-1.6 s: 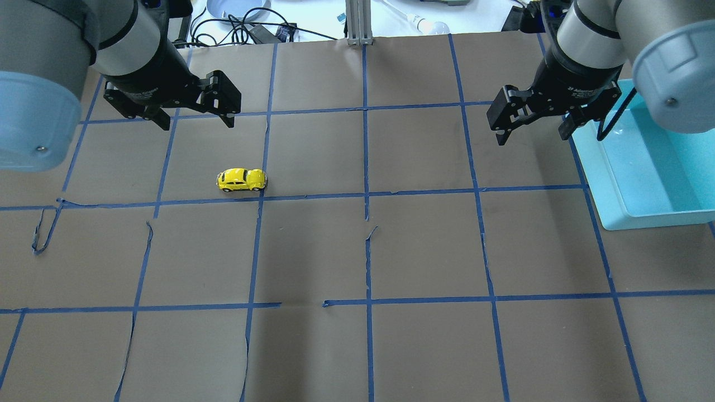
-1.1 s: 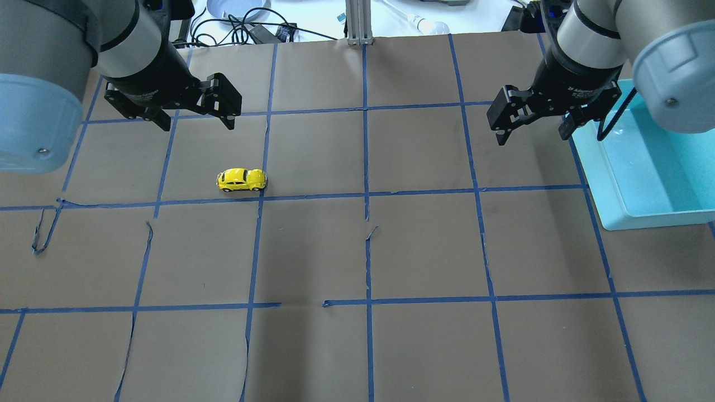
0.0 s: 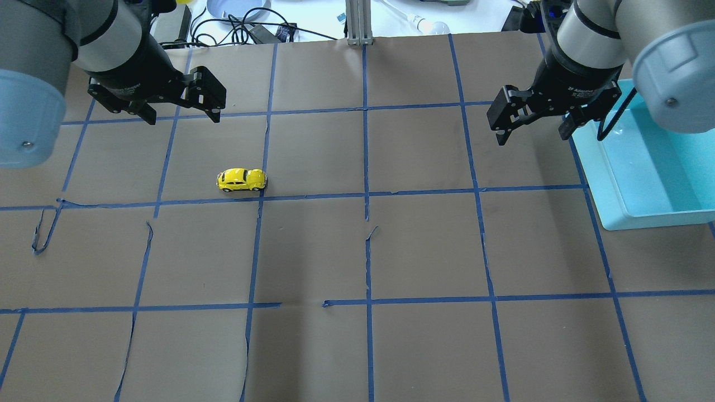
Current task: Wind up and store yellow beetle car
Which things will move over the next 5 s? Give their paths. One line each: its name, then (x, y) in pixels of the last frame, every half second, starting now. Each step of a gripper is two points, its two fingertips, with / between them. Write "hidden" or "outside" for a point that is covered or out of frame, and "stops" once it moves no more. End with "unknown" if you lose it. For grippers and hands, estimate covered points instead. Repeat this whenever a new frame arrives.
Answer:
robot's left gripper: (158, 120)/(216, 117) (156, 119)/(215, 117) (156, 119)/(215, 117) (157, 121)/(215, 121) (169, 123)/(214, 145) (202, 151)/(221, 184) (220, 142)/(221, 177) (233, 150)/(228, 183) (238, 157)/(234, 190) (242, 159)/(240, 191) (243, 165)/(241, 189)

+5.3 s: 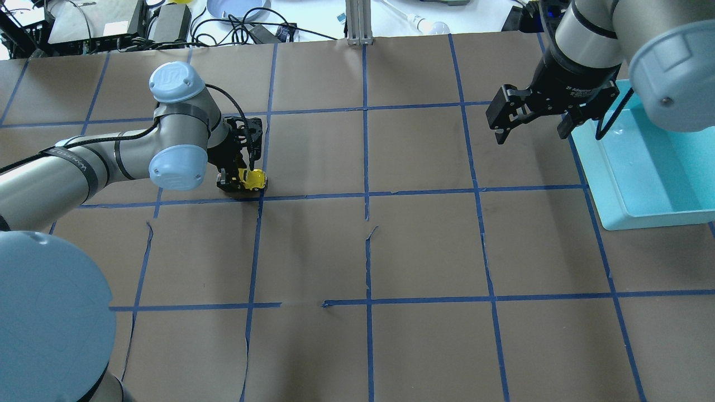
yellow beetle toy car: (242, 180) (236, 179) (215, 180) (191, 181) (195, 181) (263, 179) (332, 178) (415, 177) (497, 176) (554, 175) (554, 175)
robot's left gripper: (242, 168)/(241, 188) (237, 170)/(235, 186) (213, 172)/(212, 187) (187, 172)/(185, 187) (180, 172)/(178, 188) (178, 161)/(174, 189) (200, 146)/(200, 174) (215, 123)/(225, 152) (214, 114)/(249, 136) (196, 110)/(249, 122) (165, 113)/(223, 118)
robot's right gripper: (501, 139)/(558, 134) (501, 139)/(558, 135) (501, 140)/(559, 136) (502, 141)/(559, 136) (501, 140)/(559, 136) (501, 141)/(558, 136) (501, 141)/(558, 136) (501, 141)/(558, 136) (501, 141)/(557, 136) (504, 141)/(554, 128) (564, 139)/(596, 111)

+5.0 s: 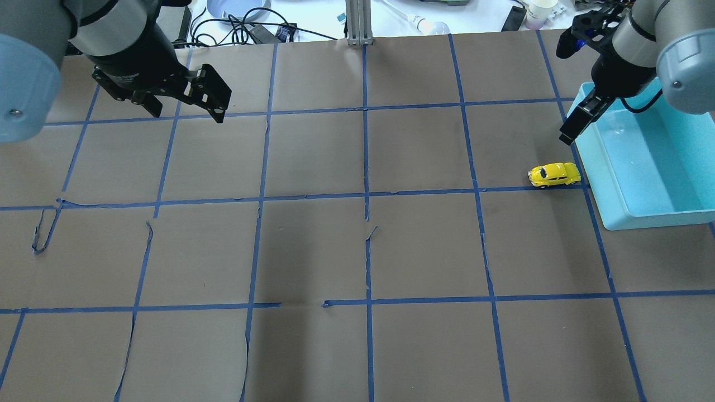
yellow beetle toy car: (554, 175) (554, 175) (554, 175) (554, 175) (554, 176) (555, 177) (560, 152) (554, 120) (627, 102) (653, 123) (656, 141)
robot's left gripper: (163, 113)/(221, 117) (143, 112)/(201, 114) (144, 111)/(202, 113) (154, 114)/(211, 115) (156, 114)/(214, 116) stops
robot's right gripper: (564, 139)/(596, 111) (566, 156)/(579, 122) (562, 180)/(562, 144) (561, 193)/(555, 158) (556, 196)/(551, 164) (555, 190)/(552, 170) (558, 163)/(557, 145) (550, 132)/(549, 113) (622, 108)/(620, 89) (664, 133)/(660, 116) (655, 152)/(650, 136)

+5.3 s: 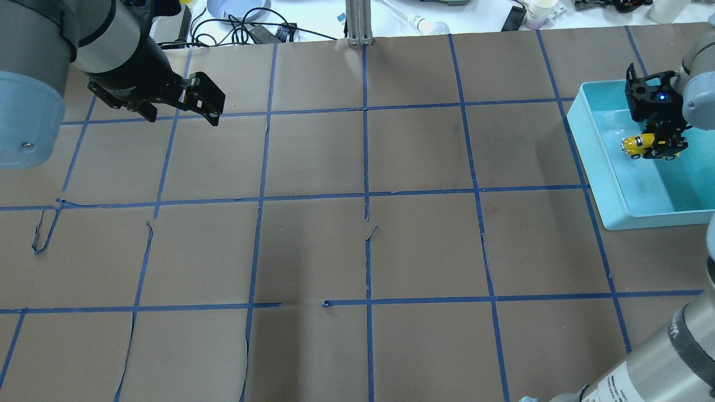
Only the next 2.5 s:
yellow beetle toy car: (649, 146) (640, 164) (637, 171) stops
robot's right gripper: (651, 155)/(646, 138) (657, 157)/(649, 126) (679, 138)/(687, 101) (677, 117)/outside (609, 97)/(673, 99) (522, 100)/(579, 114)

